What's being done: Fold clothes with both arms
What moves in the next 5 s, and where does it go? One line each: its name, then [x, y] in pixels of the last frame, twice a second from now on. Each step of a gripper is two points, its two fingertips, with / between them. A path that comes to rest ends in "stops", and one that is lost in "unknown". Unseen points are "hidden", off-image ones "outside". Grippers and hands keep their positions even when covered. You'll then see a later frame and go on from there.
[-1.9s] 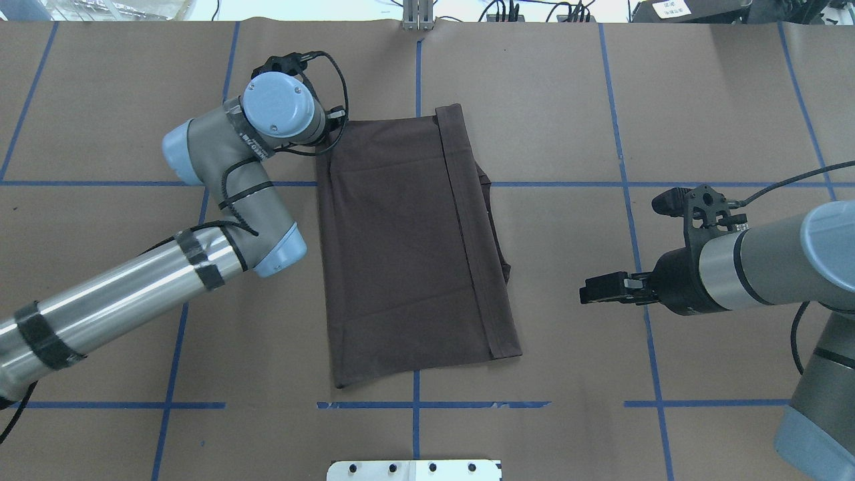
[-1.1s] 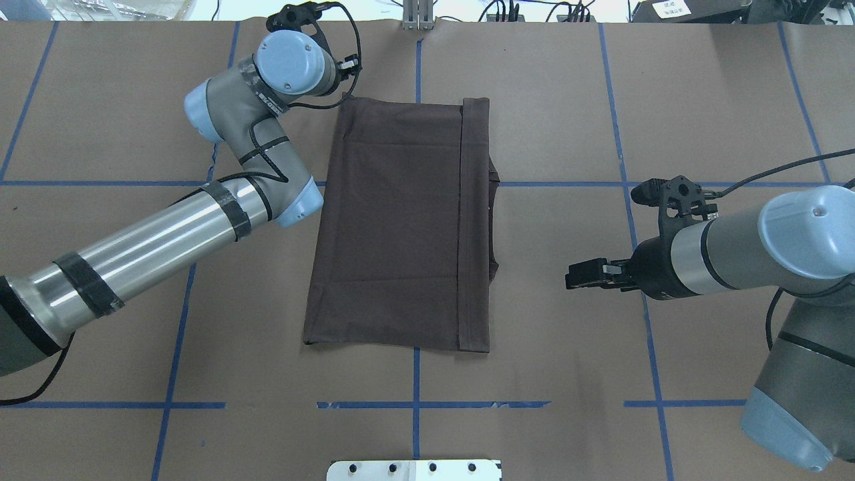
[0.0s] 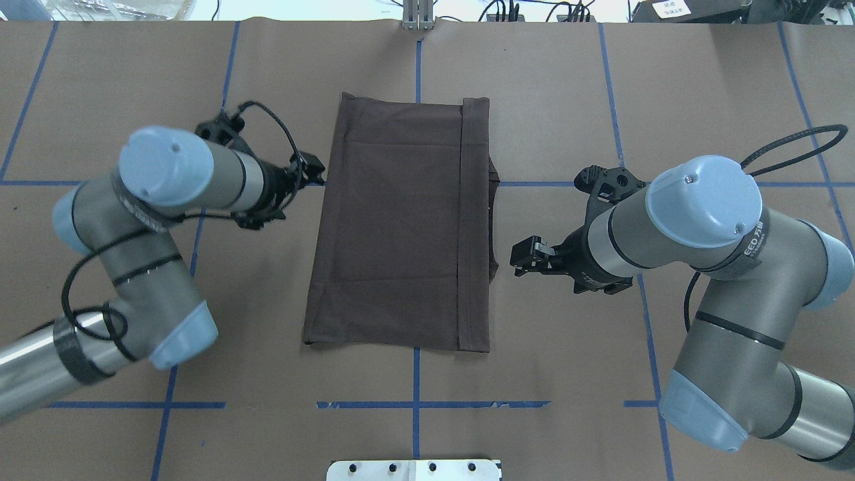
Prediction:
robot's left gripper: [285, 212]/[320, 181] [304, 317]/[338, 283] [295, 332]/[328, 298] [297, 346]/[332, 312] [302, 355]/[335, 322] [301, 354]/[332, 324] [305, 346]/[327, 323] [316, 332]/[318, 331] stops
robot's right gripper: [519, 271]/[573, 286] [518, 271]/[572, 287] [516, 271]/[569, 286] [516, 270]/[570, 286] [517, 269]/[570, 284] [518, 267]/[571, 283] [519, 267]/[572, 283] [520, 267]/[573, 283] [518, 274]/[570, 293] [487, 291]/[533, 321] [461, 301]/[502, 332]

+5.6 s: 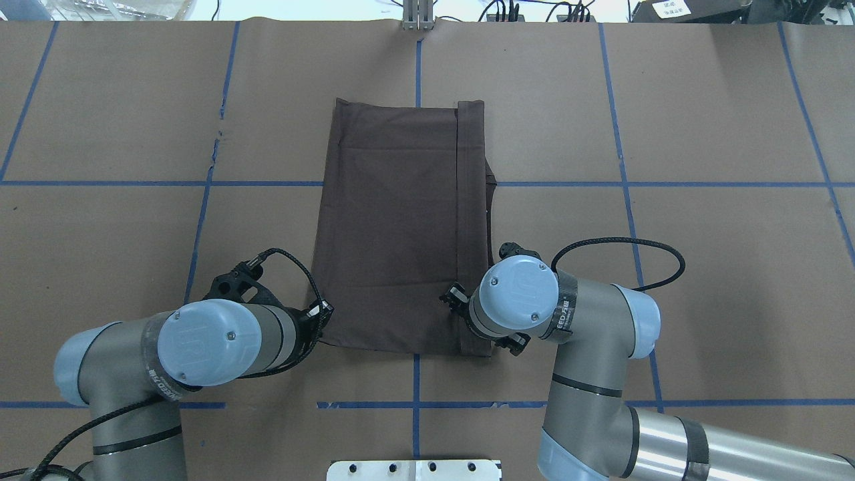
dark brown garment: [403, 230] [402, 231] [402, 231] [402, 231] [402, 231] [402, 231] [402, 231] [402, 231] [398, 243] [391, 273] [389, 273]
robot's left gripper: [316, 332]/[317, 331] [315, 332]/[316, 331] [315, 333]/[316, 332] [315, 333]/[316, 332] [315, 333]/[316, 332] [315, 333]/[316, 332] [314, 333]/[315, 332] [315, 333]/[316, 332] [311, 344]/[312, 343] [321, 399]/[322, 398] [325, 385]/[326, 384]
robot's right gripper: [457, 309]/[498, 339] [457, 311]/[497, 341] [456, 316]/[497, 346] [456, 318]/[495, 346] [456, 319]/[489, 343] [456, 320]/[483, 340] [456, 323]/[466, 331] [453, 320]/[455, 321] [470, 325]/[472, 326] [468, 349]/[470, 350] [464, 337]/[465, 338]

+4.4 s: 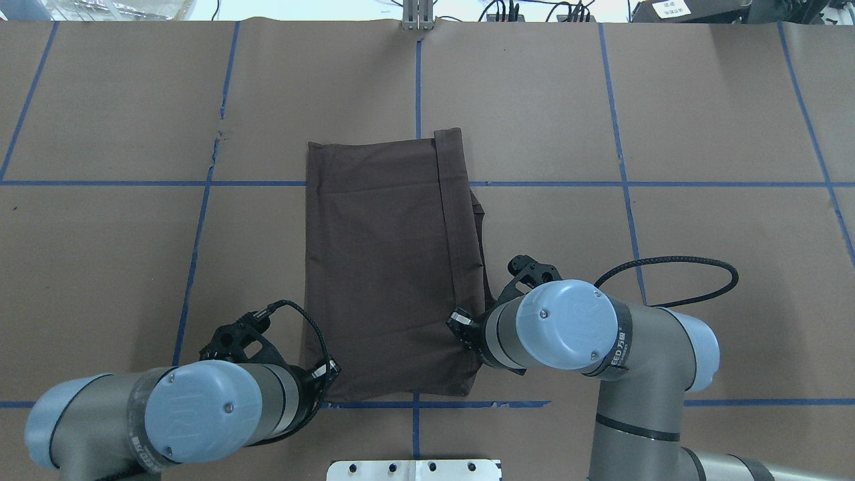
dark brown garment: [393, 270] [388, 279] [391, 254] [386, 233] [393, 212] stops
robot's left gripper: [318, 388]/[320, 387] [324, 400]/[326, 399] [320, 310]/[321, 309] [315, 209]/[317, 208] [307, 158]/[315, 152] [260, 128]/[298, 105] [211, 130]/[257, 110] [165, 128]/[216, 111] [158, 130]/[209, 114] [151, 136]/[203, 120] [149, 134]/[200, 117]
robot's right gripper: [470, 343]/[472, 345] [464, 348]/[465, 349] [454, 275]/[455, 276] [427, 185]/[429, 186] [432, 133]/[439, 139] [436, 100]/[469, 128] [428, 102]/[466, 134] [383, 182]/[432, 196] [378, 228]/[427, 223] [386, 245]/[430, 223] [387, 260]/[425, 236]

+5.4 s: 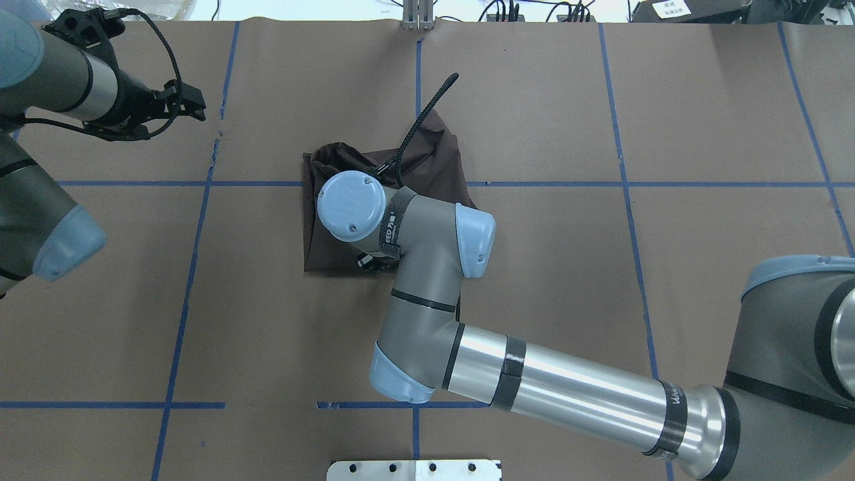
dark brown garment: [393, 207] [393, 207] [392, 202] [397, 187] stops
robot's right gripper: [393, 263]/[424, 243] [409, 259]/[420, 253] [420, 240]/[420, 240] [437, 194]/[437, 194] [446, 179]/[446, 179] [438, 183]/[462, 168] [441, 197]/[480, 174] [448, 200]/[462, 193] [454, 196]/[465, 191] [457, 193]/[462, 191] [460, 189]/[460, 189]

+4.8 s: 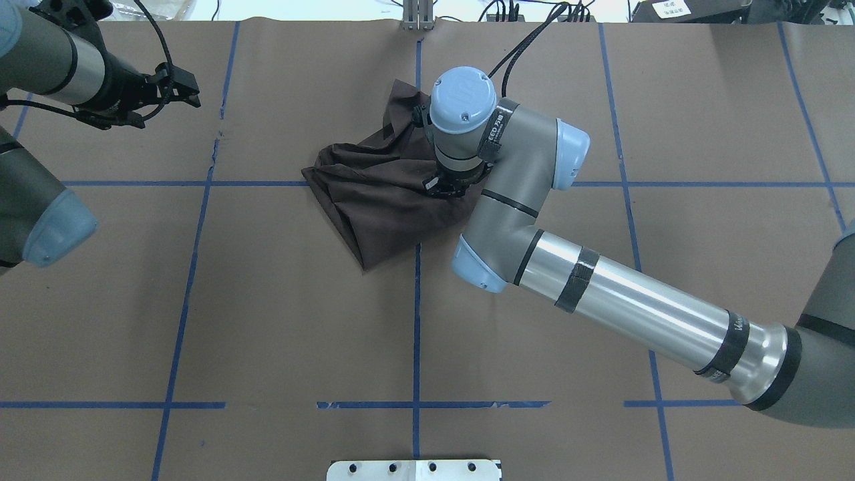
robot's right gripper: [460, 192]/[460, 192] [459, 166]/[459, 166] [445, 140]/[446, 140] [443, 172]/[472, 165] [431, 200]/[473, 190] [436, 208]/[464, 201] [445, 197]/[463, 193] [447, 195]/[466, 191] [451, 196]/[453, 196] [447, 178]/[447, 178] [428, 124]/[429, 124]

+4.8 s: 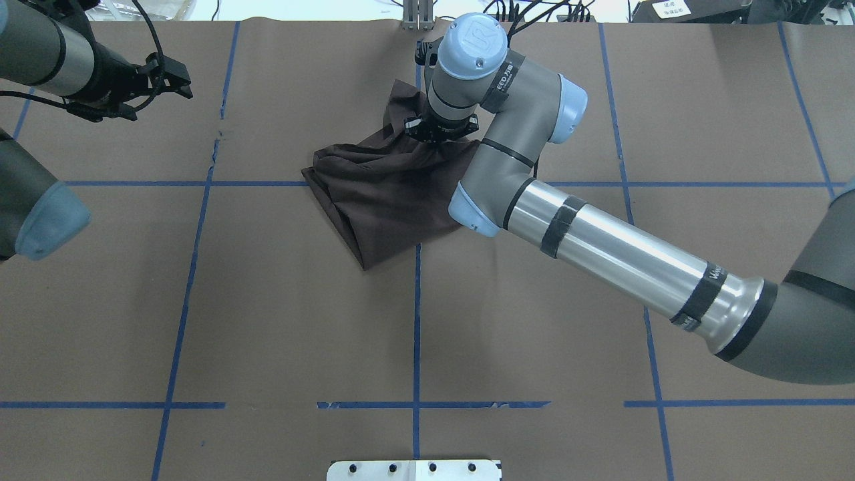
dark brown garment: [403, 180] [406, 168] [409, 157] stops
robot's left gripper: [136, 113]/[188, 93] [136, 112]/[188, 92] [137, 111]/[189, 91] [157, 103]/[207, 82] [177, 99]/[227, 79] [70, 81]/[128, 81] outside outside outside outside outside
robot's right gripper: [435, 144]/[435, 144] [431, 90]/[431, 90] [418, 73]/[440, 73] [432, 63]/[478, 63] [565, 37]/[615, 30] [797, 25]/[850, 11] outside outside outside outside outside

